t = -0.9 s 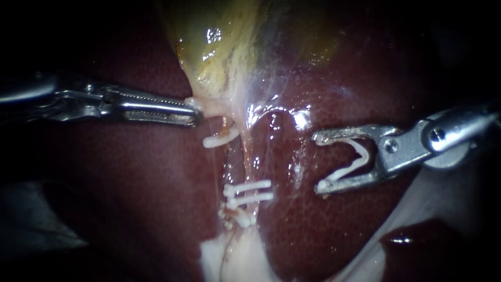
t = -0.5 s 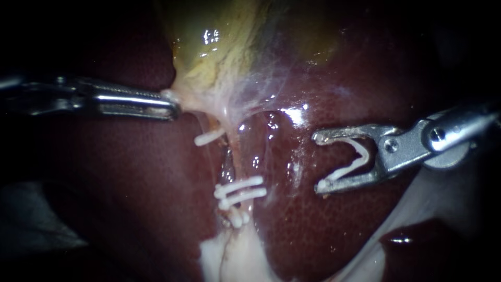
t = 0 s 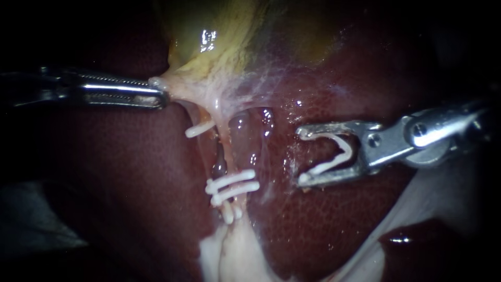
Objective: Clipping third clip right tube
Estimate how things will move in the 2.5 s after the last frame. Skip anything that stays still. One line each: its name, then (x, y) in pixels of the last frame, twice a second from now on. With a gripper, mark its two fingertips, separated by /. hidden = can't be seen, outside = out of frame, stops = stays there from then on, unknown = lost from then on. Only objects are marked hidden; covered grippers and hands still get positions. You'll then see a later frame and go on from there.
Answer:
white V-shaped surgical clip: (328, 157) (270, 151) (248, 152) (233, 151) (222, 149) (210, 146)
right gripper: (297, 132)/(299, 183) (246, 131)/(243, 172) (222, 133)/(221, 172) (205, 135)/(206, 169) (194, 138)/(194, 166) (183, 140)/(182, 162)

